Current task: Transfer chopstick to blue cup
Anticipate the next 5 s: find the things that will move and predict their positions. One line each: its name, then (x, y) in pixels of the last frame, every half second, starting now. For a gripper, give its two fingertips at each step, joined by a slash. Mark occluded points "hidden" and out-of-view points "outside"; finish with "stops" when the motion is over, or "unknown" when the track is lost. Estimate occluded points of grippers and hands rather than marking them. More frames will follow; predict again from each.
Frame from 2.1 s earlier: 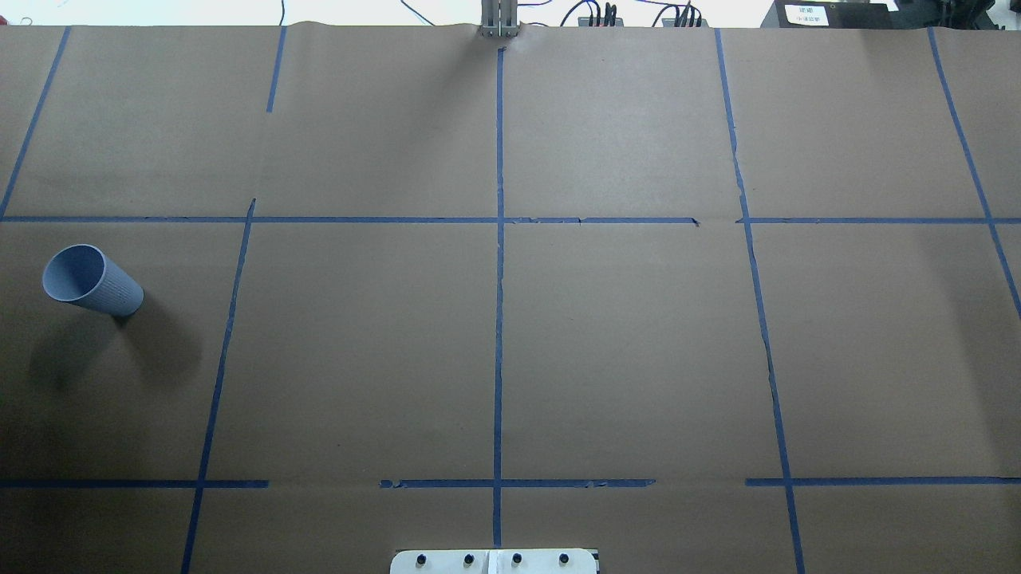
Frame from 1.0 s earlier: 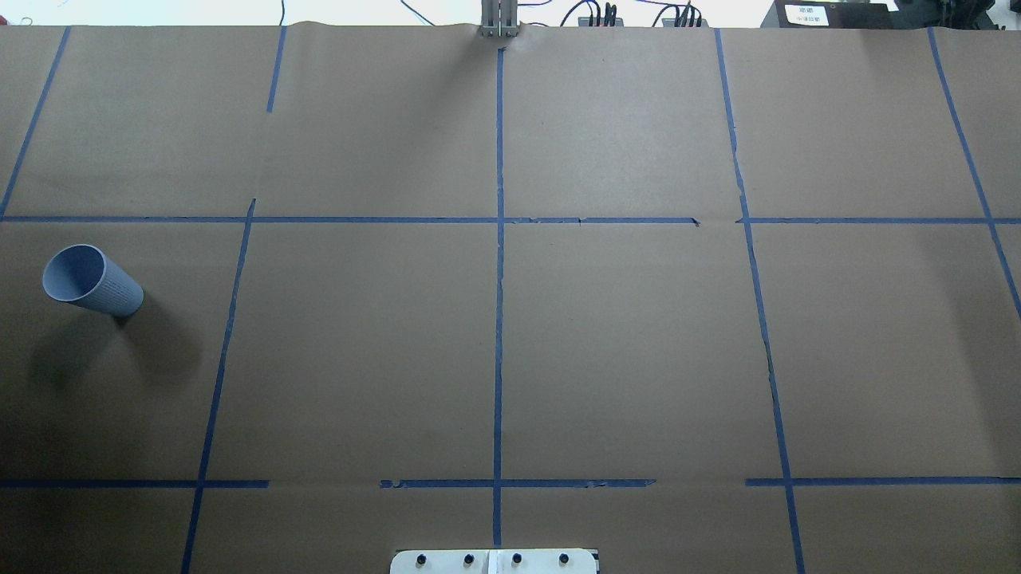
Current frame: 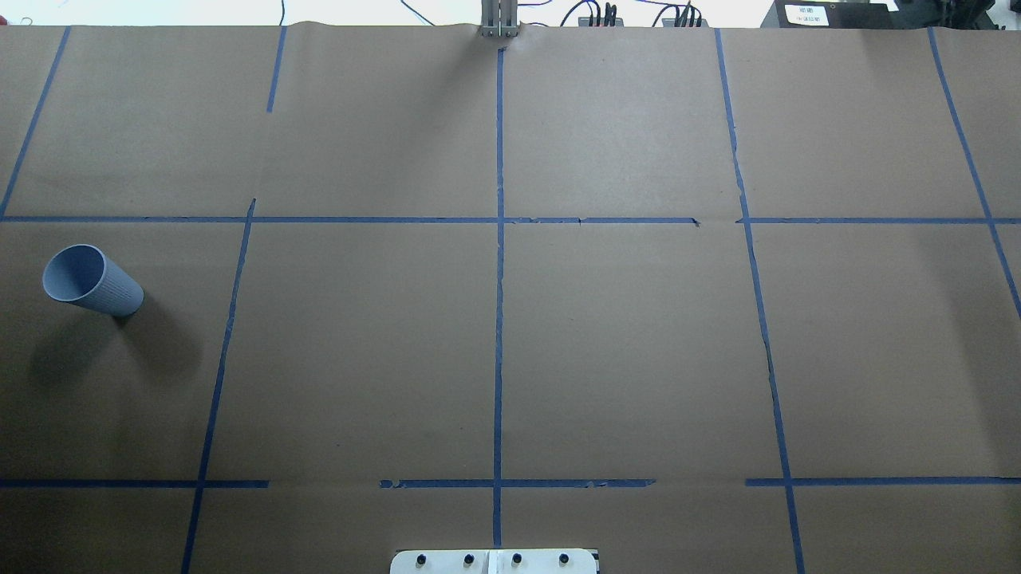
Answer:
blue cup: (93, 281) (93, 281) (93, 281) (93, 281) (93, 281) (111, 275) (180, 255) (248, 235) (367, 236) (483, 259) (493, 279)
robot's left gripper: outside outside/(36, 253) (3, 267)/(64, 266) (19, 269)/(79, 268) (30, 275)/(85, 275) (48, 281)/(83, 281) (66, 271)/(70, 271) (126, 212)/(129, 212) (365, 247)/(368, 247) (459, 267)/(462, 266) (463, 285)/(466, 285)

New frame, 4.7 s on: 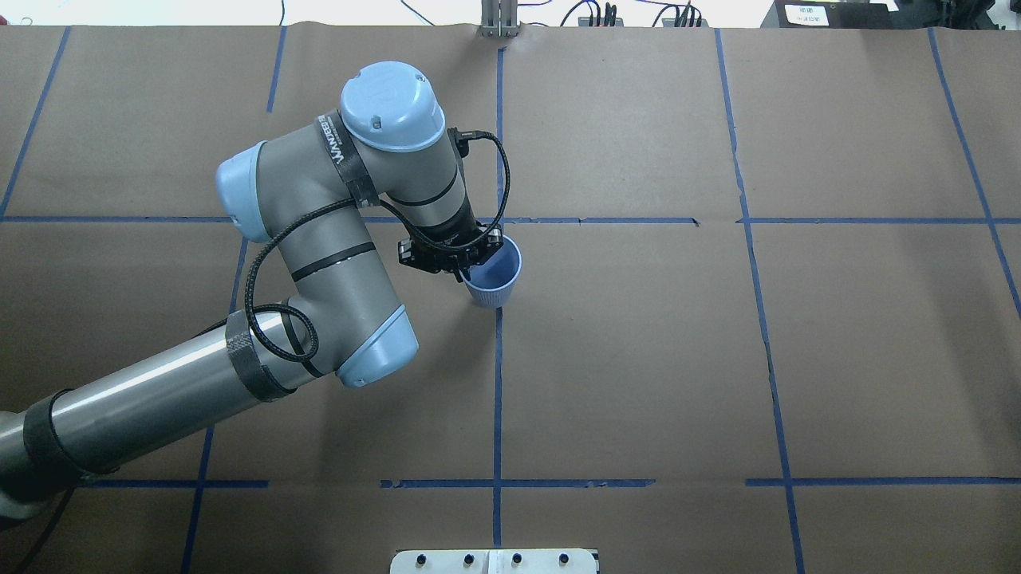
blue cup: (491, 271) (494, 287) (486, 290) stops
robot's left gripper: (462, 276)/(465, 275) (465, 291)/(468, 291) (447, 288)/(476, 284) (390, 269)/(456, 260) (289, 253)/(361, 253) (242, 237)/(315, 240) (245, 242)/(318, 245) (253, 248)/(326, 248) (260, 258)/(334, 257) stops

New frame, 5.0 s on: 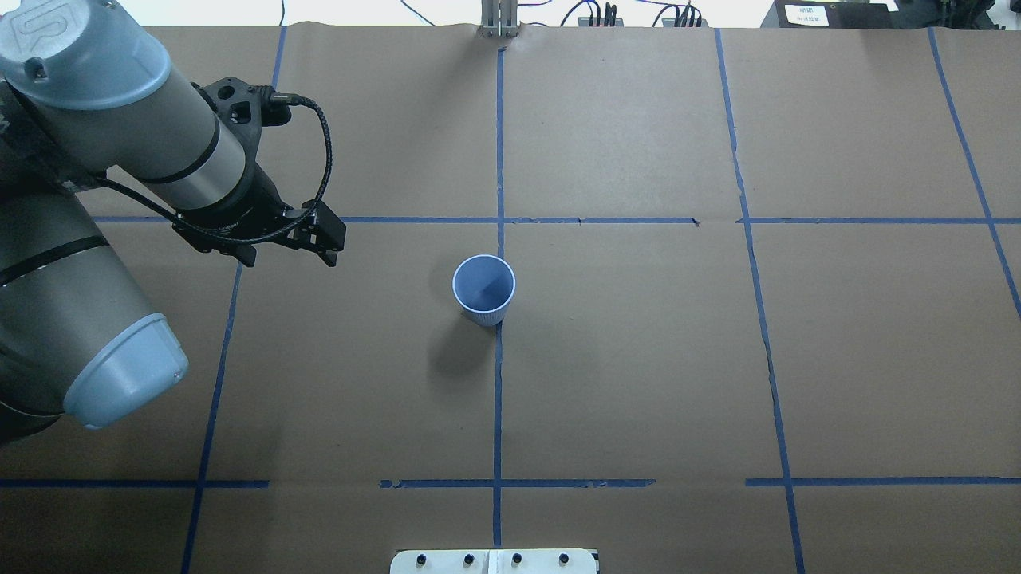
pink chopstick: hidden hidden hidden hidden hidden hidden hidden hidden hidden (755, 128) (609, 211)
robot's left gripper: (257, 259)/(331, 259) (257, 259)/(331, 259) (257, 259)/(331, 259) (257, 260)/(332, 259) (258, 260)/(333, 258) (258, 260)/(333, 258) (226, 262)/(301, 262) (88, 211)/(165, 224) outside outside outside
robot's right gripper: outside outside outside outside outside outside outside outside (985, 57)/(992, 59) (756, 136)/(764, 139) (602, 224)/(610, 228)

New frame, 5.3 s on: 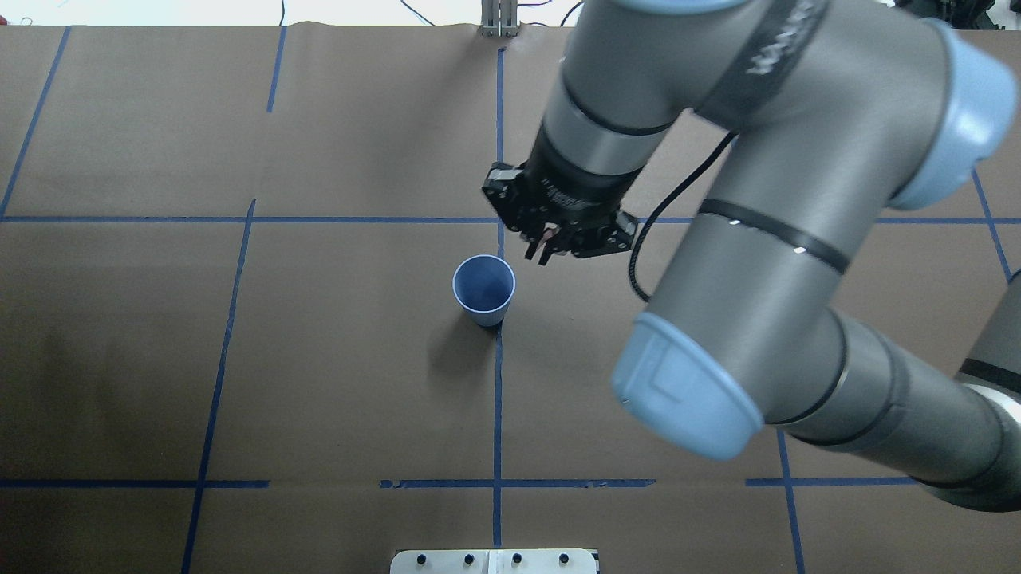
pink chopstick: (546, 238) (483, 271) (476, 287) (477, 301) (477, 309) stops
robot's right gripper: (534, 253)/(542, 256) (472, 275)/(480, 278) (456, 282)/(464, 285) (461, 286)/(472, 289) (440, 270)/(507, 293) (584, 226)/(661, 247) (756, 176)/(834, 179) (915, 168)/(990, 166) outside outside outside

